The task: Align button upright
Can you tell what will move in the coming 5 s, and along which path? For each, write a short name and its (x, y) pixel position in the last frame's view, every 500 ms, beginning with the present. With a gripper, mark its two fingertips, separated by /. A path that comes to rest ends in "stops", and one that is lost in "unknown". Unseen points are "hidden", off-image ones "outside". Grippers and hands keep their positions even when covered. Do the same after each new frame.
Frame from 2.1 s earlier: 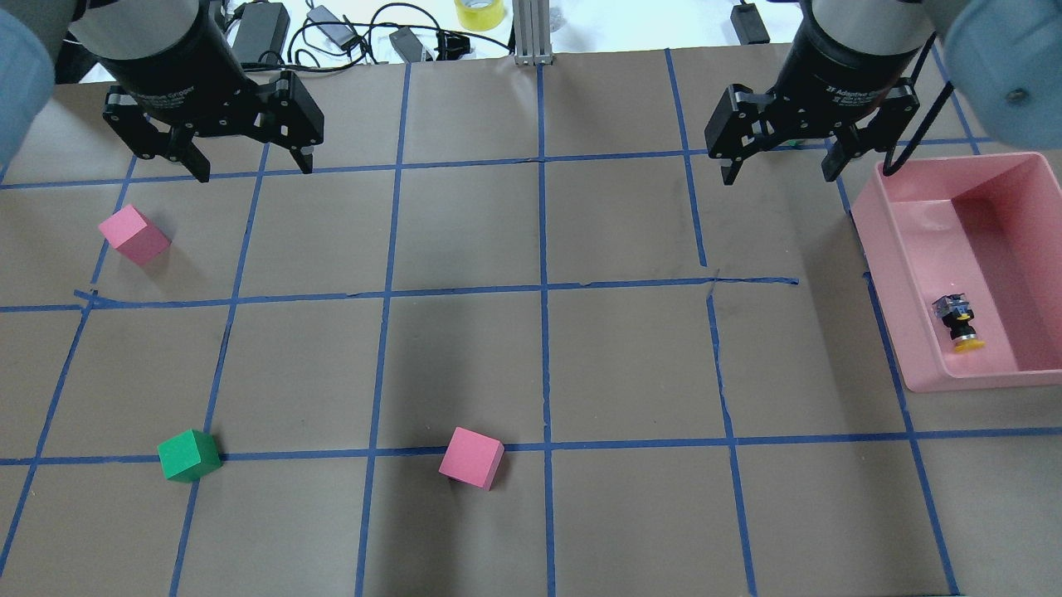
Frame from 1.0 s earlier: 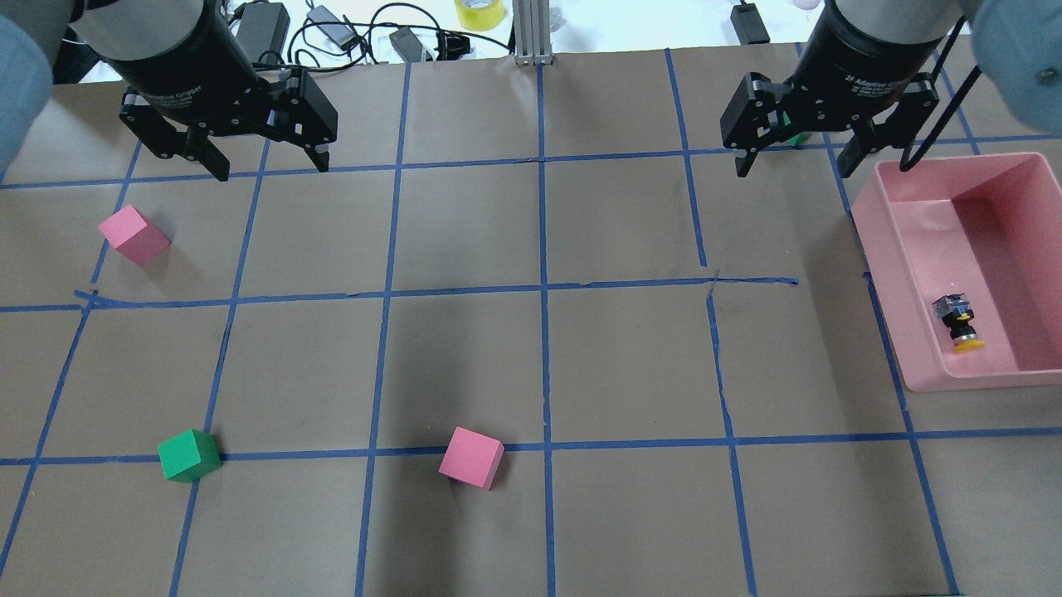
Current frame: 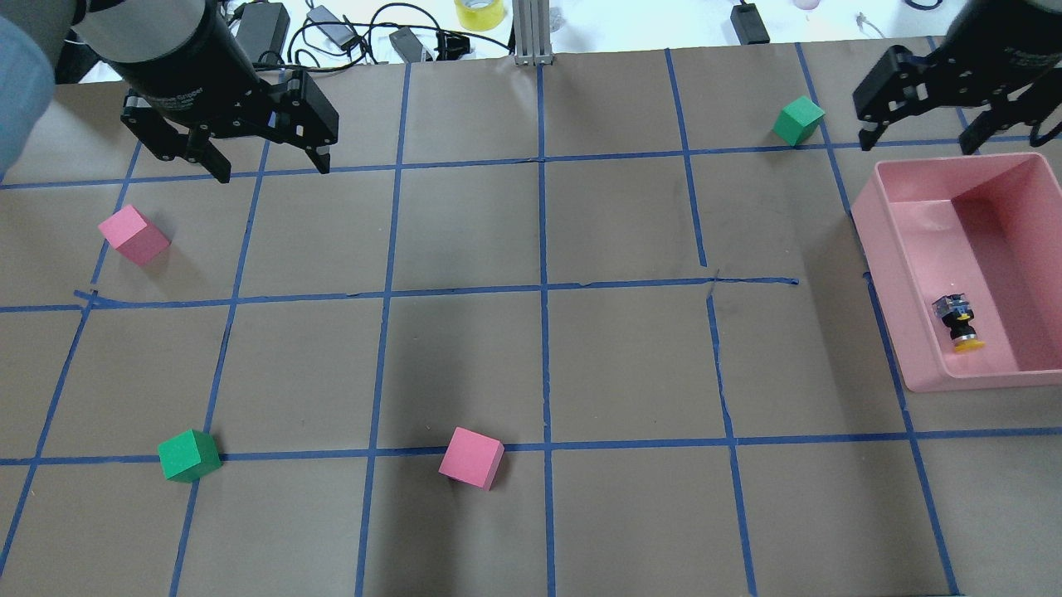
yellow-capped push button: (959, 322) (959, 322) (959, 322) (959, 322) (959, 322) (959, 322) (959, 322) (959, 322) (972, 314) (1000, 291) (1034, 259)
robot's right gripper: (865, 143)/(958, 147) (989, 158)/outside (999, 202)/outside (962, 242)/(1032, 237) (953, 263)/(1019, 260) (942, 281)/(1005, 279) (931, 295)/(991, 294) (933, 304)/(984, 303) (959, 296)/(981, 295) (987, 272)/(1011, 271) (1019, 237)/(1045, 236)

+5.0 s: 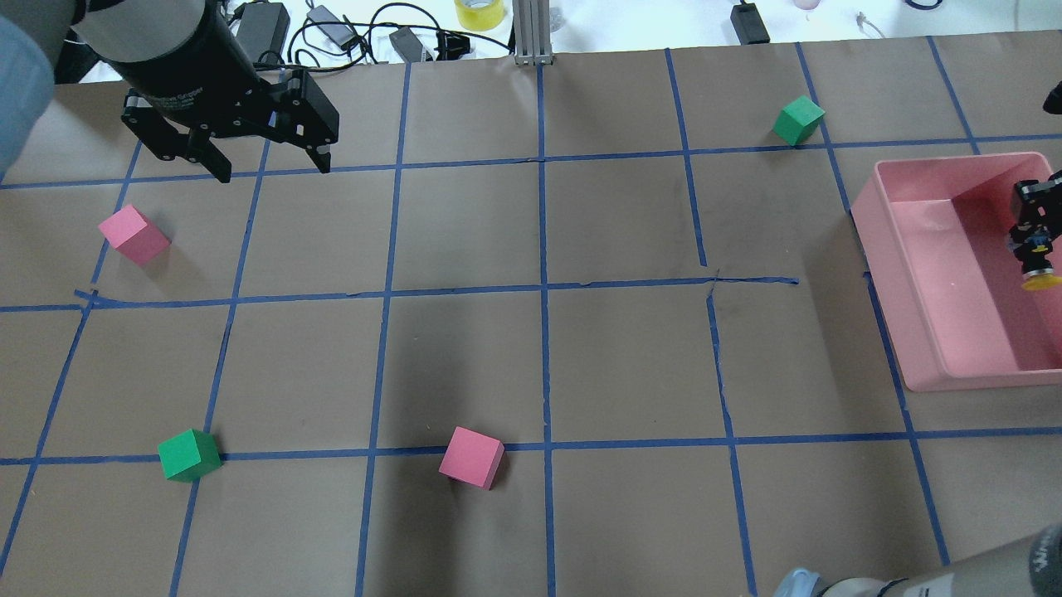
yellow-capped push button: (1034, 259) (997, 224) (857, 209) (749, 216) (667, 217) (595, 215) (562, 213) (546, 215) (538, 220) (530, 225) (524, 227)
robot's right gripper: (1019, 237)/(1045, 236) (990, 196)/(1018, 194) (840, 185)/(866, 183) (734, 195)/(757, 193) (647, 196)/(669, 195) (582, 195)/(603, 195) (552, 194)/(572, 196) (526, 195)/(545, 196) (521, 203)/(540, 204) (521, 206)/(540, 208) (507, 206)/(543, 209)

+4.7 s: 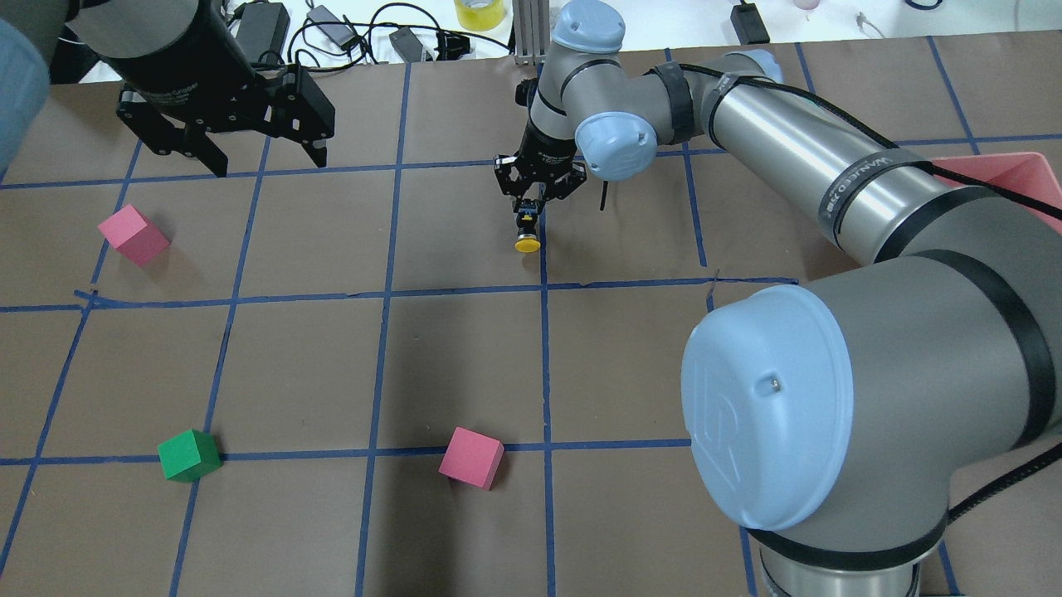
robot's left gripper: (228, 170)/(319, 159) (228, 170)/(319, 159) (231, 170)/(322, 159) (254, 172)/(340, 160) (302, 180)/(381, 169) (355, 189)/(428, 176) (397, 199)/(462, 178) (429, 202)/(489, 183) (471, 204)/(528, 190) (487, 212)/(539, 204) (490, 228)/(541, 219)
robot's right gripper: (518, 208)/(538, 209) (499, 200)/(551, 204) (537, 195)/(595, 195) (647, 188)/(711, 187) (759, 181)/(830, 178) (794, 173)/(875, 169) (793, 169)/(877, 166) (786, 181)/(870, 175) (760, 195)/(847, 182) (775, 196)/(863, 180) (773, 203)/(861, 188)

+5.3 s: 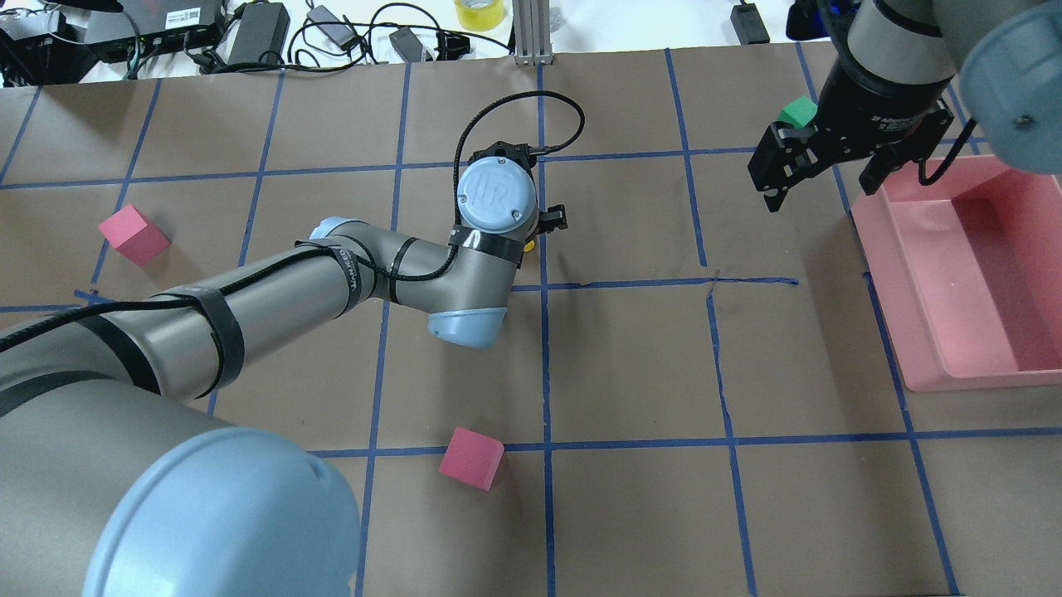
yellow-capped push button: (519, 227) hidden hidden hidden hidden hidden (528, 216) (488, 210) (457, 213) (431, 218) (436, 227)
robot's left gripper: (492, 233)/(543, 223) (498, 238)/(548, 228) (503, 240)/(548, 231) (506, 239)/(544, 232) (514, 239)/(537, 234) (515, 232)/(538, 228) (516, 224)/(541, 220) (481, 218)/(507, 214) (425, 232)/(452, 225) (419, 234)/(443, 218) (432, 236)/(449, 213)

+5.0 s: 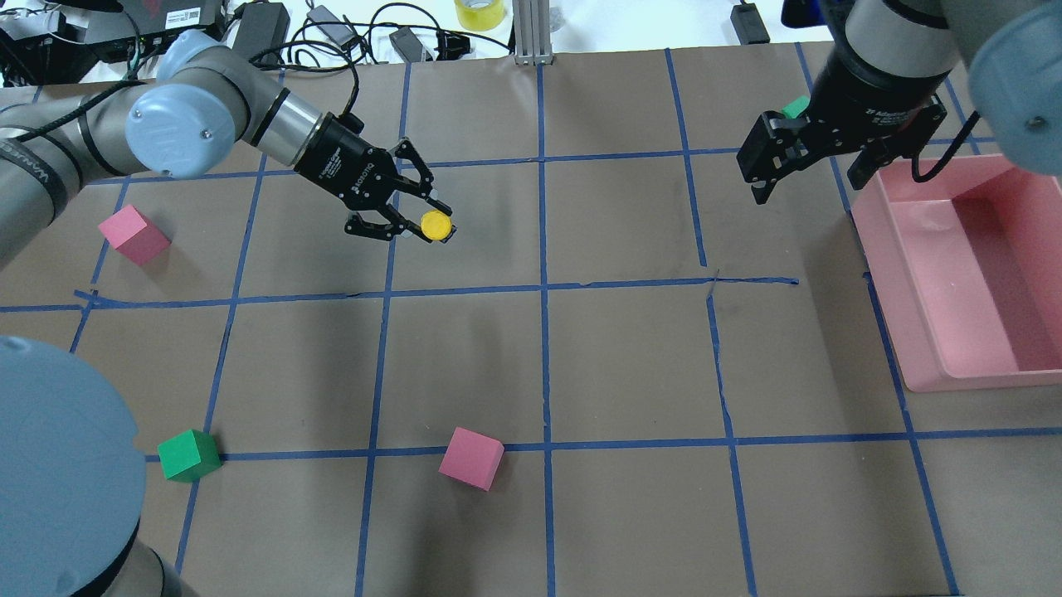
yellow-capped push button: (436, 227) (444, 217) (447, 238) (443, 264) (428, 281) (428, 284) (424, 295) stops
robot's left gripper: (432, 236)/(449, 213) (442, 223)/(450, 195) (447, 243)/(453, 217) (444, 269)/(450, 243) (426, 284)/(432, 259) (426, 288)/(432, 263) (420, 300)/(428, 275) (420, 305)/(429, 276) (405, 314)/(424, 258) (388, 302)/(407, 245) (339, 288)/(371, 230)

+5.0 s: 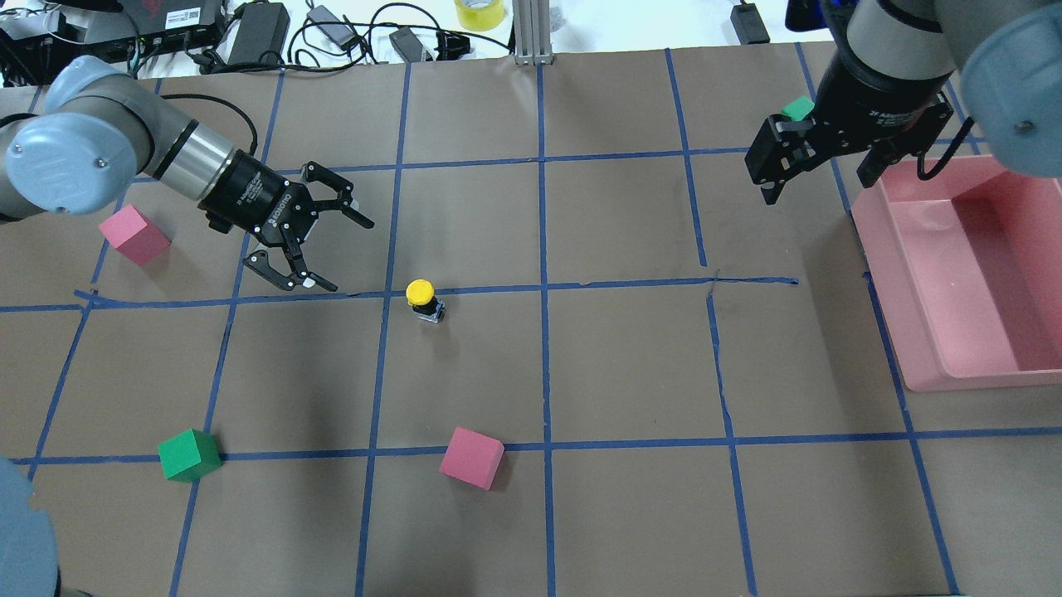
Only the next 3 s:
robot's left gripper: (339, 288)/(371, 230) (298, 274)/(342, 214) (232, 269)/(300, 222) (212, 227)/(297, 200) (203, 179)/(296, 159) (205, 149)/(299, 142) (202, 126)/(295, 121)

